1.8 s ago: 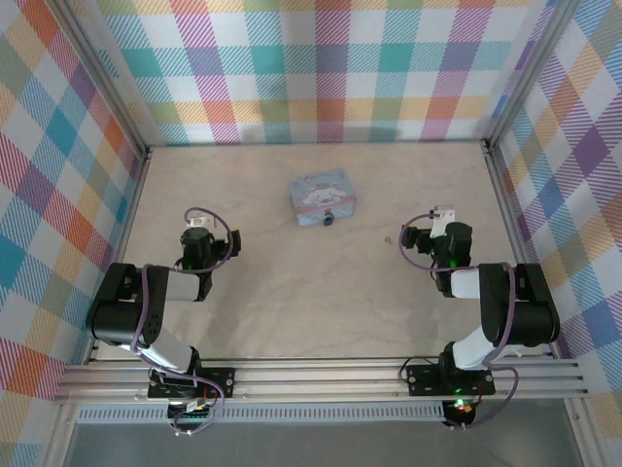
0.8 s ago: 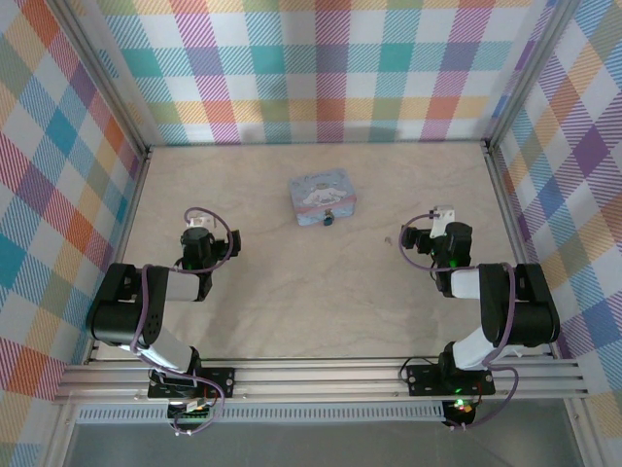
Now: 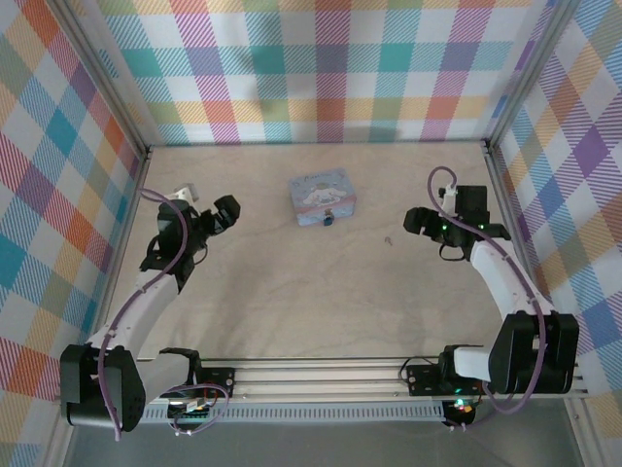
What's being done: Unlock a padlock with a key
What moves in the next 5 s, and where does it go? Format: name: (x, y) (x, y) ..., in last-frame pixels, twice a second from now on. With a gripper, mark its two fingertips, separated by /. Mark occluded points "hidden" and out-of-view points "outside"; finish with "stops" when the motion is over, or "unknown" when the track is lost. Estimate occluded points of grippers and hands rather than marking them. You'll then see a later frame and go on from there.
small metal key: (388, 240) (388, 240) hidden hidden hidden hidden hidden hidden (360, 200) (348, 193) (341, 197)
robot's left gripper: (207, 214)/(235, 203) (256, 233)/(282, 226) (250, 230)/(277, 223) (248, 230)/(276, 222) (247, 230)/(275, 223) (247, 230)/(275, 223) (247, 230)/(275, 223) (255, 227)/(280, 218) (278, 207)/(296, 203) (318, 198)/(334, 228) (341, 198)/(348, 225)
robot's right gripper: (413, 219)/(438, 226) (390, 237)/(406, 241) (387, 234)/(397, 237) (384, 234)/(392, 236) (386, 235)/(395, 237) (388, 237)/(394, 239) (388, 235)/(388, 235) (377, 210)/(377, 210) (367, 197)/(367, 197) (353, 184)/(353, 184) (346, 191)/(346, 191)

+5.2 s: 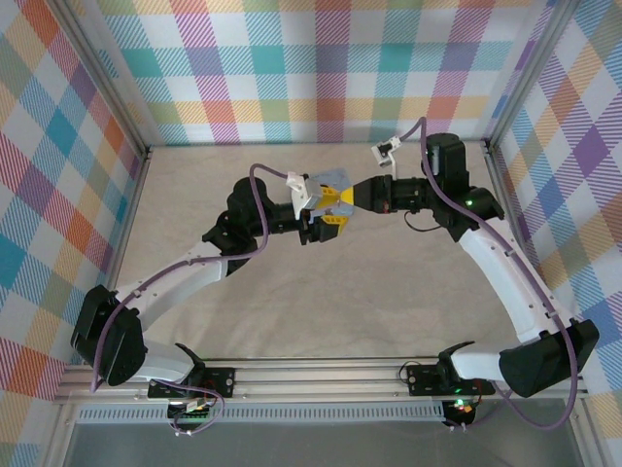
small metal key: (338, 198) (338, 200) (341, 216) (327, 237) (322, 243) (321, 245) (321, 243) (332, 238) (331, 199) (329, 170) (319, 165)
robot's left gripper: (342, 200)/(347, 221) (344, 207)/(346, 212) (339, 224)/(339, 224) (324, 241)/(324, 242) (315, 251)/(315, 251) (316, 250)/(316, 251) (316, 251)/(316, 251) (304, 229)/(308, 251) (280, 179)/(298, 188) (299, 162)/(305, 153) (307, 159)/(312, 152)
robot's right gripper: (344, 193)/(344, 193) (344, 196)/(344, 196) (350, 203)/(357, 199) (348, 238)/(353, 213) (328, 248)/(328, 228) (323, 243)/(323, 234) (322, 238)/(322, 238) (338, 234)/(338, 234) (339, 195)/(339, 195) (344, 165)/(344, 165) (331, 159)/(331, 159)

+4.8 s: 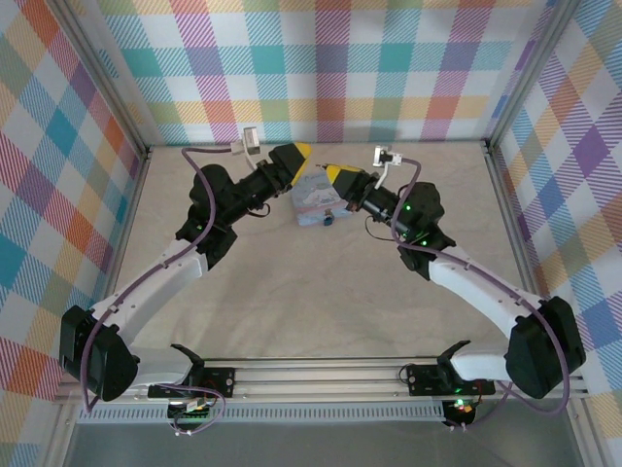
small metal key: (322, 166) (315, 162) (314, 162) (318, 169) (321, 178) (321, 184) (322, 188) (331, 195) (356, 216) (377, 234) (386, 240)
robot's left gripper: (306, 159)/(311, 152) (309, 160)/(313, 154) (310, 159)/(312, 158) (311, 164)/(311, 164) (315, 172)/(316, 172) (318, 181)/(318, 181) (318, 183)/(318, 183) (308, 169)/(319, 174) (322, 174)/(336, 178) (341, 180)/(356, 185) (347, 189)/(371, 198)
robot's right gripper: (334, 163)/(334, 163) (326, 159)/(326, 159) (325, 160)/(325, 160) (328, 168)/(331, 167) (334, 188)/(340, 184) (325, 186)/(328, 184) (325, 186)/(326, 186) (337, 192)/(337, 192) (365, 223)/(365, 223) (388, 238)/(388, 238) (396, 244)/(396, 244)

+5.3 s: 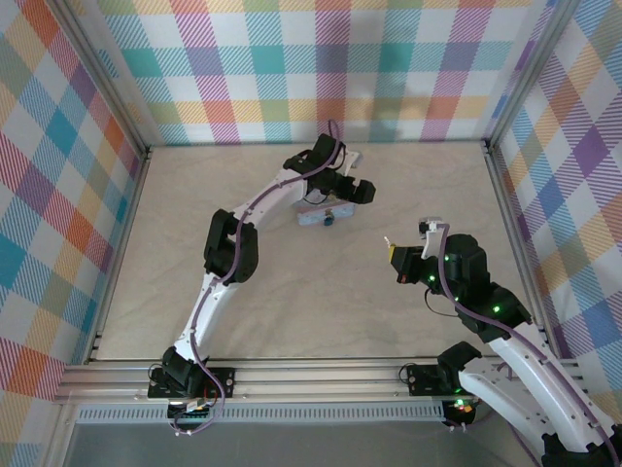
small metal key: (388, 241) (393, 244) (397, 246) (390, 245) (371, 241) (349, 234) (335, 215) (335, 209) stops
light blue tin box: (322, 197) (327, 205) (332, 212) stops
small teal padlock: (328, 220) (321, 227) (316, 233) (316, 233) (316, 233) (316, 233) (316, 233) (316, 233) (316, 233) hidden hidden
robot's left gripper: (348, 191)/(372, 200) (348, 202)/(371, 215) (347, 222)/(370, 235) (342, 208)/(366, 223) (305, 198)/(334, 215) (264, 217)/(293, 222) (285, 238)/(305, 241) (297, 233)/(314, 236) (302, 233)/(318, 237) (308, 231)/(322, 236) (311, 233)/(324, 240)
robot's right gripper: (396, 245)/(396, 245) (402, 250)/(402, 250) (404, 248)/(404, 248) (400, 248)/(400, 248) (376, 244)/(376, 244) (352, 233)/(353, 233) (340, 216)/(340, 216) (338, 206)/(338, 206) stops

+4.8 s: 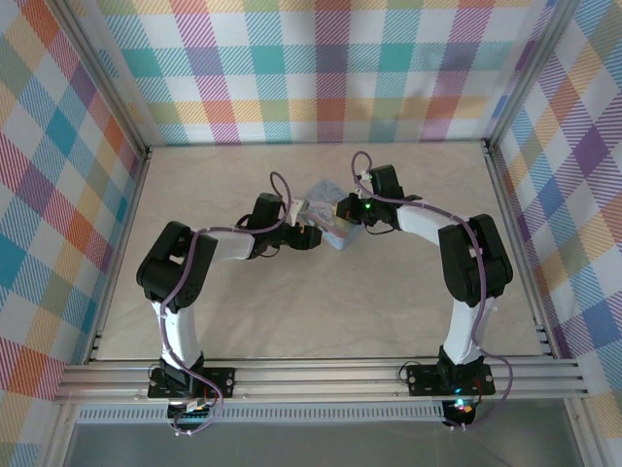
small metal key: (334, 207) (334, 207) (334, 207) (334, 207) (336, 206) (344, 213) (344, 244) (342, 252) (340, 251) (340, 248) (339, 246)
robot's left gripper: (310, 232)/(324, 238) (313, 232)/(326, 239) (320, 235)/(331, 241) (322, 236)/(330, 240) (323, 237)/(329, 238) (324, 240)/(328, 240) (329, 242)/(333, 241) (331, 241)/(335, 239) stops
robot's right gripper: (338, 210)/(338, 210) (338, 210)/(338, 210) (338, 211)/(338, 211) (339, 210)/(339, 210) (340, 209)/(340, 209) (348, 213)/(348, 213) (351, 247)/(351, 247) (347, 256)/(347, 256) (349, 254)/(349, 254) (348, 249)/(348, 249) (347, 248)/(347, 248)

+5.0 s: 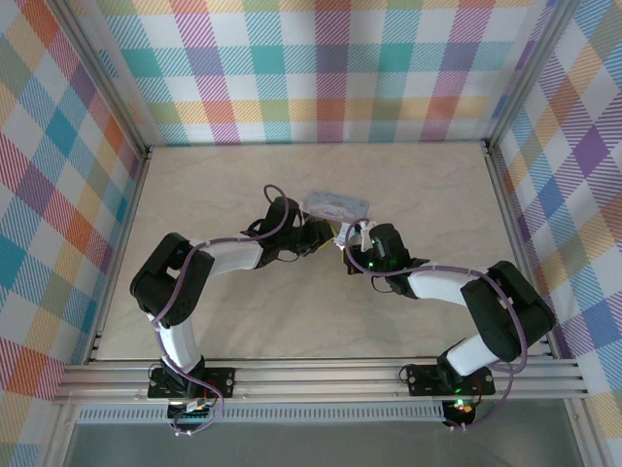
robot's left gripper: (332, 239)/(336, 237) (332, 239)/(336, 237) (332, 239)/(336, 237) (332, 239)/(336, 236) (332, 239)/(336, 236) (332, 240)/(336, 237) (332, 238)/(336, 235) (333, 239)/(337, 236) (327, 242)/(336, 235) (312, 239)/(323, 229) (307, 243)/(315, 233)
robot's right gripper: (347, 248)/(347, 248) (346, 245)/(346, 245) (345, 244)/(346, 244) (345, 243)/(345, 243) (345, 243)/(345, 243) (343, 242)/(343, 242) (340, 238)/(340, 238) (341, 240)/(341, 240) (336, 242)/(337, 242) (333, 248)/(333, 248) (329, 249)/(329, 249)

